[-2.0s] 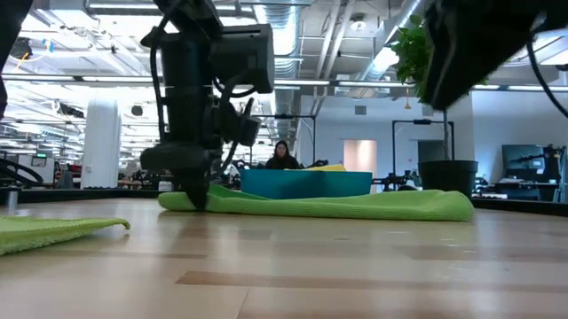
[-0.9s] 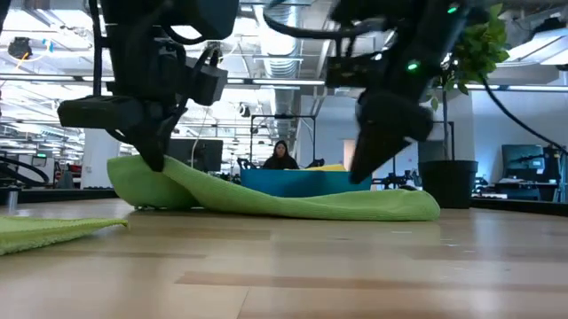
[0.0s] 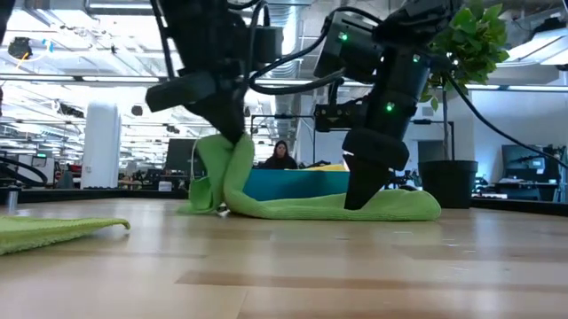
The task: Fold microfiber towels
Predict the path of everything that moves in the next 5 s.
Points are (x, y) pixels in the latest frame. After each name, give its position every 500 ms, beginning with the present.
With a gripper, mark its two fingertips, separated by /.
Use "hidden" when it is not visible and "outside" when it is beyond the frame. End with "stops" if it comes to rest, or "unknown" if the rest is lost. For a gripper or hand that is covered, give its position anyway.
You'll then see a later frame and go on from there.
green microfiber towel: (297, 194) (318, 190) (340, 189) (360, 194) (366, 196) (372, 198) (373, 198) (373, 198) (373, 198) (375, 199) (378, 199)
robot's left gripper: (240, 145)/(240, 146) (290, 131)/(290, 131) (327, 121)/(327, 121) (364, 145)/(364, 145) (382, 158)/(381, 160) (379, 154)/(379, 165) (345, 118)/(346, 124) (274, 117)/(274, 121) (254, 116)/(253, 122) (249, 119)/(248, 125) (248, 119)/(246, 126)
robot's right gripper: (349, 218)/(351, 210) (350, 203)/(351, 196) (386, 111)/(384, 115) (429, 68)/(416, 82) (436, 69)/(421, 83) (437, 70)/(423, 84) (424, 91)/(415, 99) (391, 158)/(387, 153) (386, 183)/(382, 177) (387, 173)/(387, 172) (418, 165)/(418, 165)

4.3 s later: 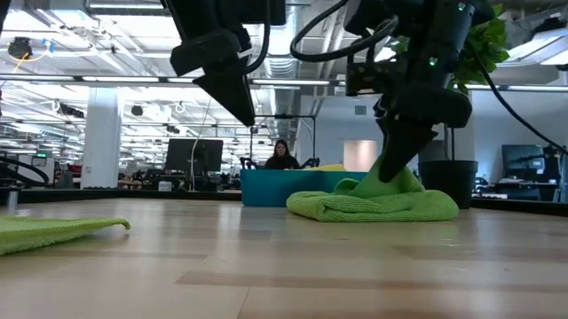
green microfiber towel: (373, 198) (377, 199) (380, 199) (384, 199) (384, 203) (383, 204) (383, 204) (383, 206) (383, 206) (383, 205) (387, 200)
robot's left gripper: (251, 118)/(250, 124) (248, 119)/(246, 125) (248, 119)/(246, 126) (242, 121)/(240, 127) (226, 124)/(224, 131) stops
robot's right gripper: (384, 179)/(383, 179) (401, 160)/(402, 160) (422, 167)/(423, 166) (420, 169)/(423, 166) (388, 140)/(390, 141) (383, 167)/(387, 168) (370, 194)/(375, 193) (372, 203)/(377, 201) (372, 198)/(376, 195) (371, 198)/(372, 197) (376, 178)/(376, 178)

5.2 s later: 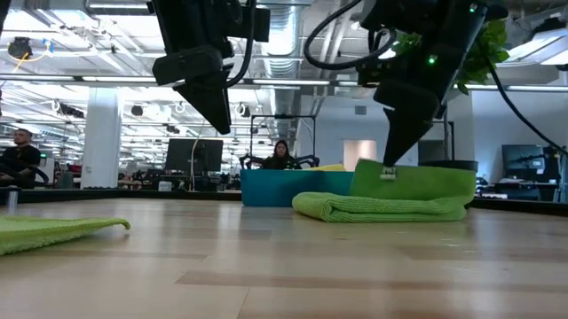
robot's left gripper: (227, 125)/(225, 132) (227, 125)/(225, 132) (228, 125)/(226, 132) (227, 126)/(226, 132) (237, 135)/(236, 141) (311, 138)/(308, 143) (324, 178)/(317, 191) (326, 192)/(319, 206) (332, 209)/(326, 223) (343, 196)/(343, 196) (350, 165)/(350, 165)
robot's right gripper: (387, 164)/(387, 164) (406, 178)/(406, 178) (418, 176)/(419, 175) (418, 182)/(424, 177) (414, 162)/(424, 157) (409, 112)/(415, 115) (420, 94)/(421, 102) (421, 93)/(422, 101) (420, 92)/(420, 100) (438, 108)/(430, 114) (440, 179)/(425, 170)

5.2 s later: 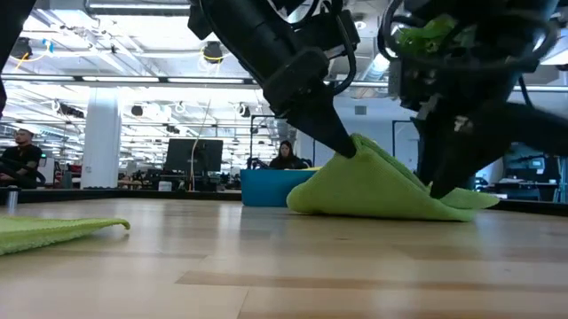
green microfiber towel: (380, 186) (374, 185) (368, 184) (361, 183) (348, 181) (342, 181) (336, 180) (335, 183) (319, 171) (311, 163) (310, 154)
robot's left gripper: (352, 153)/(352, 153) (348, 157)/(348, 157) (347, 155)/(347, 155) (344, 139)/(344, 139) (338, 140)/(338, 140) (338, 140)/(338, 140) (339, 139)/(339, 139) (328, 146)/(328, 146) (291, 141)/(291, 141) (277, 132)/(277, 132) (270, 132)/(270, 133)
robot's right gripper: (434, 195)/(419, 183) (425, 194)/(413, 182) (431, 220)/(419, 205) (425, 212)/(422, 208) (418, 213)/(417, 210) (423, 220)/(413, 208) (405, 219)/(397, 204) (397, 211)/(397, 210) (372, 163)/(371, 162) (346, 141)/(346, 140) (335, 136)/(336, 135)

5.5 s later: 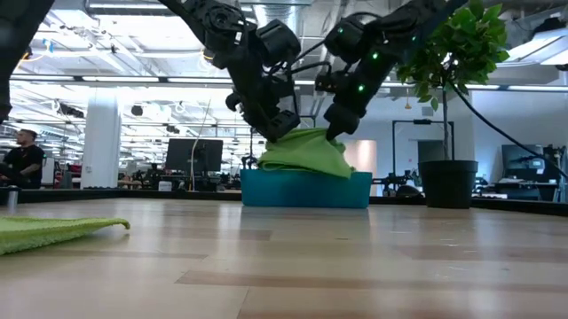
green microfiber towel: (307, 153) (306, 157) (305, 162) (307, 171) stops
green microfiber towel: (37, 233) (37, 233) (37, 233) (37, 233) (37, 233) (37, 233) (37, 233) (37, 233) (51, 229) (75, 220) (86, 215)
robot's left gripper: (268, 142)/(268, 142) (265, 145)/(265, 145) (263, 149)/(264, 149) (258, 147)/(266, 152) (241, 122)/(247, 128) (175, 112)/(175, 112) (19, 139)/outside outside outside (154, 206)/(139, 207) (177, 162)/(168, 159)
robot's right gripper: (330, 139)/(330, 138) (326, 145)/(326, 144) (328, 146)/(329, 144) (327, 148)/(332, 140) (333, 107)/(340, 101) (340, 39)/(340, 41) outside/(351, 6) outside outside outside outside/(360, 5)

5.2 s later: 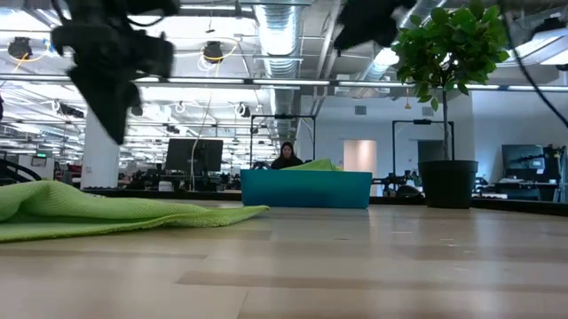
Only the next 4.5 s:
robot's left gripper: (126, 146)/(120, 140) (52, 165)/(51, 163) (47, 189)/(46, 190) (65, 188)/(64, 189) (68, 187)/(68, 187) (76, 178)/(76, 178) (71, 179)/(68, 178) (49, 195)/(43, 197) (53, 198)/(46, 200) (75, 197)/(75, 197)
robot's right gripper: (342, 22)/(336, 47) (277, 93)/(278, 110) (275, 101)/(277, 117) (271, 102)/(273, 118) (268, 150)/(273, 160) (256, 161)/(263, 171) (255, 160)/(262, 169) stops

